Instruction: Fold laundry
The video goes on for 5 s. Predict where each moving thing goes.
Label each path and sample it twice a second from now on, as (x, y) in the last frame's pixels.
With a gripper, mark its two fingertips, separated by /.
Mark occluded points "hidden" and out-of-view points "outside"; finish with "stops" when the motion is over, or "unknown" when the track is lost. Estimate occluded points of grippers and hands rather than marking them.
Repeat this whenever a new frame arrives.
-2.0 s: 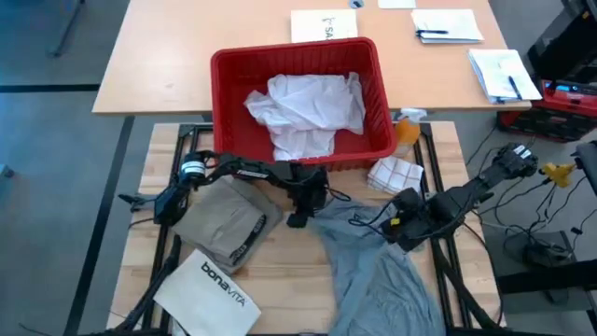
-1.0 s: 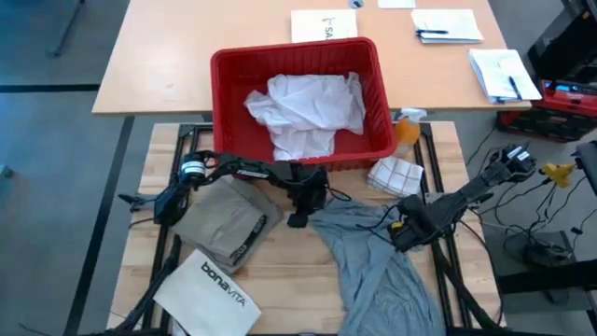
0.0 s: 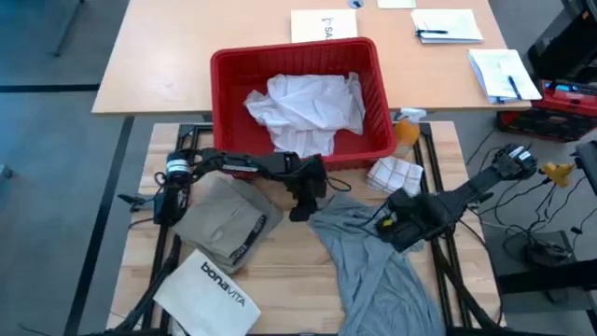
red plastic basket: (301, 104) (300, 107) (299, 111) (299, 108) (300, 104) (300, 89) (295, 85) stops
white garment: (307, 111) (307, 114) (307, 116) (307, 113) (308, 108) (305, 92) (306, 87) stops
left gripper: (320, 207)/(307, 214) (316, 204)/(305, 210) (311, 200)/(303, 207) (282, 184)/(275, 189) (246, 165)/(240, 168) (243, 138)/(238, 140) (245, 126)/(235, 129) (277, 167)/(271, 174) (301, 230)/(298, 235) (322, 239)/(318, 253) (319, 238)/(315, 252)
right gripper: (376, 228)/(383, 239) (348, 221)/(355, 233) (320, 215)/(326, 228) (323, 193)/(328, 201) (333, 168)/(338, 168) (336, 130)/(342, 129) (323, 144)/(332, 142) (342, 192)/(347, 203) (352, 227)/(357, 241) (330, 215)/(336, 228) (331, 213)/(335, 221)

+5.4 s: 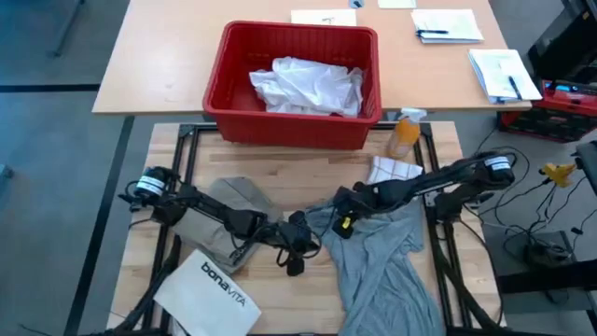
blue-gray t-shirt: (379, 263) (379, 262) (379, 260) (379, 260) (379, 260) (378, 260) (372, 259) (359, 257) (347, 254) (344, 255) (340, 254)
left gripper: (316, 238)/(313, 251) (316, 238)/(313, 251) (317, 232)/(314, 246) (320, 202)/(313, 215) (320, 202)/(313, 214) (315, 203)/(311, 210) (308, 200)/(305, 204) (297, 189)/(294, 193) (286, 179)/(283, 181) (292, 190)/(282, 199) (297, 210)/(289, 222)
right gripper: (331, 212)/(334, 216) (339, 194)/(341, 198) (340, 188)/(342, 191) (334, 203)/(340, 214) (323, 222)/(330, 235) (331, 233)/(337, 242) (337, 238)/(342, 244) (339, 235)/(342, 240) (340, 232)/(343, 237) (344, 227)/(348, 234) (350, 226)/(354, 234)

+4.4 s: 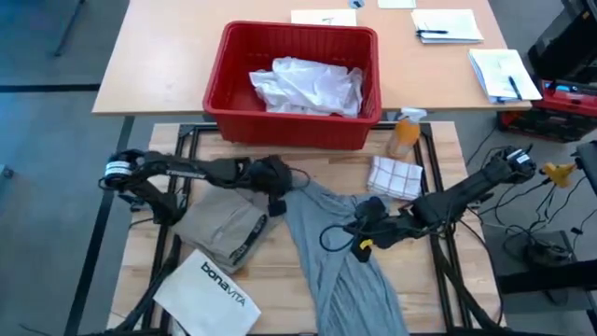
blue-gray t-shirt: (344, 255) (342, 254) (332, 252) stops
left gripper: (290, 185)/(280, 192) (300, 210)/(292, 224) (283, 211)/(279, 216) (277, 208)/(271, 214) (294, 196)/(285, 207) (306, 194)/(294, 204) (309, 198)/(300, 205) (309, 201)/(303, 205) stops
right gripper: (343, 227)/(347, 233) (348, 226)/(353, 234) (357, 227)/(362, 235) (357, 195)/(361, 206) (344, 186)/(350, 197) (333, 190)/(341, 201) (329, 197)/(335, 204) (325, 198)/(329, 202) (320, 194)/(324, 198) (329, 191)/(334, 196) (340, 190)/(346, 197)

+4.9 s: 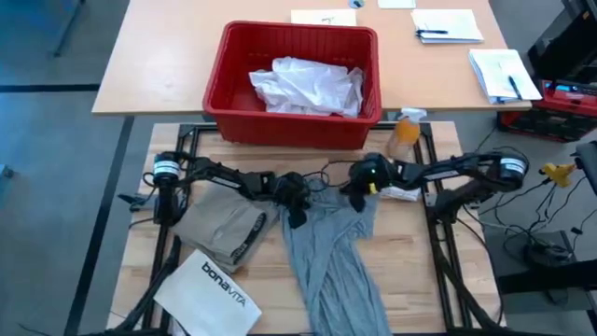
right gripper: (340, 189)/(346, 196) (338, 195)/(343, 201) (342, 213)/(346, 216) (338, 196)/(343, 201) (324, 194)/(329, 200) (324, 193)/(329, 198) (327, 189)/(332, 193) (334, 179)/(342, 186) (340, 187)/(349, 195) (347, 197)/(356, 203) (356, 196)/(362, 201)

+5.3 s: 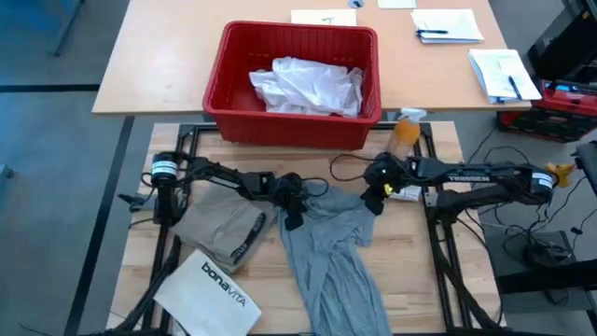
right gripper: (361, 196)/(366, 200) (366, 193)/(370, 196) (370, 192)/(373, 196) (371, 197)/(374, 201) (377, 204)/(381, 209) (381, 211)/(385, 216) (372, 222)/(377, 228) (367, 227)/(373, 234) (367, 225)/(374, 234) (349, 216)/(356, 225) (334, 213)/(339, 219)

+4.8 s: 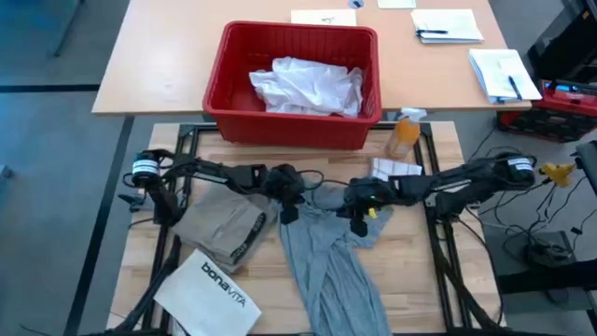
blue-gray t-shirt: (334, 251) (334, 251) (334, 250) (341, 249) (346, 247) stops
left gripper: (300, 200)/(297, 203) (300, 200)/(297, 203) (305, 193)/(300, 198) (307, 193)/(300, 200) (307, 203)/(297, 210) (305, 212)/(296, 218) (301, 216)/(296, 219) stops
right gripper: (336, 210)/(342, 217) (330, 218)/(335, 222) (342, 207)/(346, 211) (364, 201)/(368, 205) (373, 200)/(376, 203) (376, 200)/(380, 203) (379, 198)/(383, 202) (384, 196)/(388, 201) (382, 197)/(387, 203) (381, 198)/(386, 205) (373, 200)/(378, 209)

